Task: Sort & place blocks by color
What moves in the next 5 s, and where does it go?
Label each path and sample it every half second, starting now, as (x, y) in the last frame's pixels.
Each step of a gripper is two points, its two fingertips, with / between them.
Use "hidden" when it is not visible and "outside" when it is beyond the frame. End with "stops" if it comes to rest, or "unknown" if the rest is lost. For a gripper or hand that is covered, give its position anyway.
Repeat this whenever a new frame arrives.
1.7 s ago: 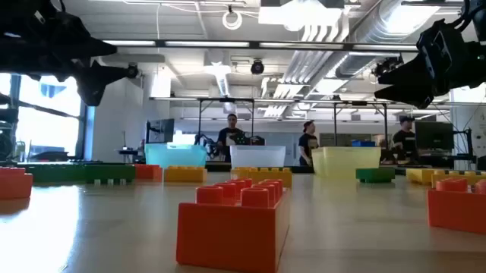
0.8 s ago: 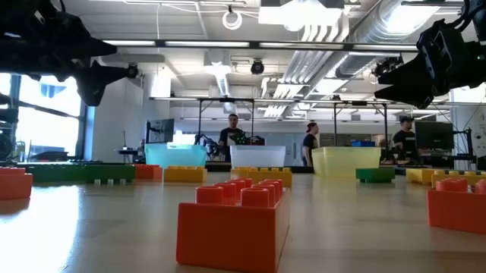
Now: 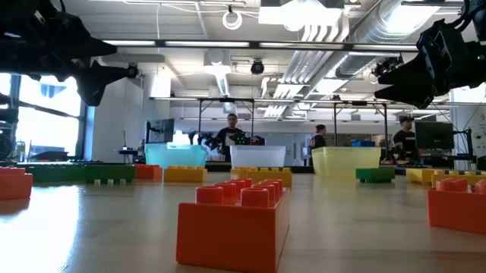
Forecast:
robot's left gripper: (130, 72)/(120, 53) (130, 72)/(120, 53) (132, 70)/(123, 50) (132, 32)/(124, 7) (133, 11)/outside (130, 62)/(131, 49) (128, 108)/(133, 101) (122, 139)/(128, 136) (119, 154)/(124, 153) (120, 161)/(124, 162) (114, 177)/(116, 180)

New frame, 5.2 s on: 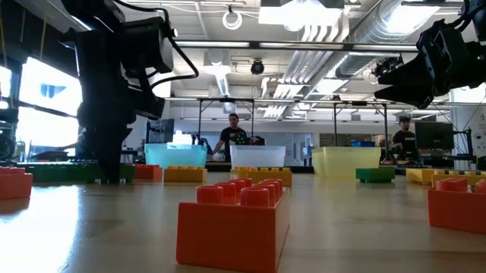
green block: (110, 174) (153, 131) (188, 113) hidden hidden hidden hidden hidden hidden hidden hidden
robot's left gripper: (115, 177)/(116, 179) (159, 139)/(161, 137) (188, 117)/(193, 116) (173, 132)/(180, 132) (176, 144)/(185, 143) (192, 129)/(203, 125) (178, 96)/(187, 91) (147, 91)/(154, 88) (145, 86)/(150, 85) stops
robot's right gripper: (378, 83)/(375, 96) (378, 83)/(375, 96) (378, 81)/(375, 96) (377, 76)/(376, 100) (376, 75)/(377, 101) (373, 48)/(370, 76) (356, 51)/(355, 79) (322, 42)/(325, 66) (289, 79)/(291, 97) (268, 138)/(273, 144) (271, 172)/(277, 171)

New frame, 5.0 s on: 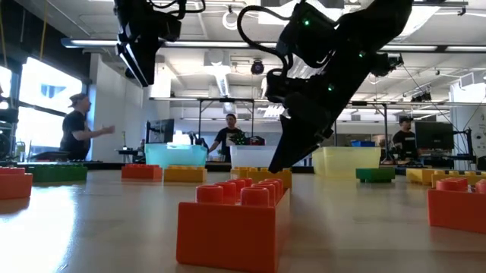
yellow block: (270, 179) (270, 179) (257, 170) (237, 123) (257, 124) (263, 133) (262, 145) (262, 153) hidden hidden hidden
red block: (142, 172) (142, 172) (142, 172) (142, 172) (142, 172) (142, 172) (142, 172) (142, 172) (142, 172) (146, 164) (159, 128)
robot's left gripper: (146, 85)/(151, 84) (147, 85)/(151, 84) (148, 85)/(151, 84) (148, 85)/(152, 84) (145, 86)/(152, 82) (136, 116)/(145, 113) (139, 145)/(133, 146) (144, 160)/(134, 163) (140, 173)/(128, 177) (139, 170)/(133, 172) (158, 133)/(153, 134)
robot's right gripper: (271, 172)/(277, 171) (270, 185)/(278, 184) (256, 171)/(262, 174) (234, 119)/(240, 121) (261, 130)/(266, 130) (262, 136)/(266, 137) (263, 145)/(267, 146) (261, 145)/(269, 146) (262, 140)/(270, 142) (258, 115)/(265, 121) (237, 69)/(243, 79)

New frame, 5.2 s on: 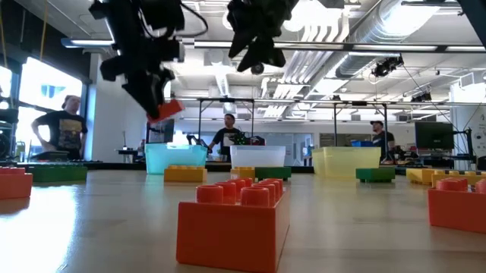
red block: (165, 111) (170, 86) (189, 66) (199, 57) (205, 55) (215, 67) (250, 89) (292, 99) (321, 98) (333, 115) (339, 137)
robot's left gripper: (163, 116)/(159, 117) (168, 92)/(164, 94) (192, 69)/(190, 72) (200, 62)/(197, 67) (206, 56)/(203, 61) (207, 54)/(205, 60) (205, 56)/(206, 60) (203, 57)/(206, 60) (203, 55)/(207, 59) (202, 56)/(207, 58) (199, 58)/(208, 58)
robot's right gripper: (232, 59)/(239, 71) (205, 38)/(219, 59) (199, 33)/(214, 56) (202, 42)/(218, 63) (203, 50)/(211, 59) (213, 61)/(217, 66) (252, 90)/(256, 92) (298, 100)/(300, 99) (323, 96)/(324, 94) (336, 110)/(339, 109) (336, 139)/(341, 140)

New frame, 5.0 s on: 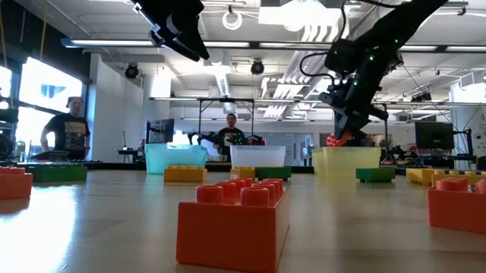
red block: (339, 139) (341, 151) (342, 163) (342, 168) stops
green block: (273, 174) (273, 174) (273, 174) (273, 174) (273, 174) (273, 174) (273, 174) (273, 174) (275, 174) (270, 164) (255, 133)
robot's left gripper: (199, 59)/(208, 58) (192, 64)/(202, 63) (183, 71)/(193, 70) (174, 79)/(185, 79) (175, 84)/(185, 81) (175, 84)/(185, 81) (174, 84)/(185, 81) (175, 84)/(185, 81) (175, 84)/(185, 81) (176, 85)/(185, 80) (176, 88)/(185, 79)
robot's right gripper: (336, 140)/(341, 141) (337, 143)/(345, 145) (316, 121)/(325, 130) (283, 91)/(287, 102) (269, 78)/(265, 83) (264, 119)/(257, 121) (271, 158)/(261, 155) (280, 176)/(270, 171) (279, 182)/(275, 180) (273, 169)/(271, 168) (263, 141)/(263, 141)

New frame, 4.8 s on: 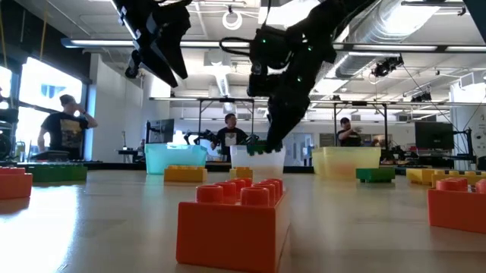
green block: (264, 147) (242, 113) (227, 88) (211, 63) (206, 54) (203, 61) (187, 89) (175, 120) (177, 136) hidden hidden
robot's left gripper: (176, 86)/(185, 79) (176, 90)/(185, 77) (192, 75)/(201, 56) (194, 74)/(204, 55) (201, 66)/(209, 50) (205, 62)/(207, 56) (180, 90)/(184, 88) (170, 118)/(174, 117) (170, 133)/(175, 133) (172, 126)/(181, 124) (173, 100)/(181, 97)
robot's right gripper: (267, 151)/(266, 151) (246, 118)/(246, 117) (224, 82)/(227, 82) (211, 67)/(215, 66) (206, 60)/(211, 59) (206, 62)/(213, 61) (210, 67)/(222, 68) (206, 67)/(221, 75) (222, 87)/(240, 98) (224, 116)/(244, 125) (226, 151)/(248, 155)

